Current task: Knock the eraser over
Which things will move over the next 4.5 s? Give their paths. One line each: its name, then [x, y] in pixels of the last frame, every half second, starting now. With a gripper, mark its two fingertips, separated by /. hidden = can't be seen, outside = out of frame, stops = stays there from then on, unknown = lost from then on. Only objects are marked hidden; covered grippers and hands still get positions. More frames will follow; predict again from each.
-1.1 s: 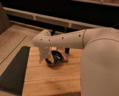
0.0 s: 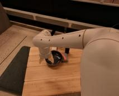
robot's right gripper: [41, 63]/[53, 62] [41, 63]/[53, 62] [41, 63]/[53, 62] [50, 58]/[61, 57] [54, 56]/[65, 55] [60, 54]/[70, 54] [63, 54]/[72, 52] [63, 54]/[72, 53] [61, 54]/[69, 52] [60, 52]/[67, 50]

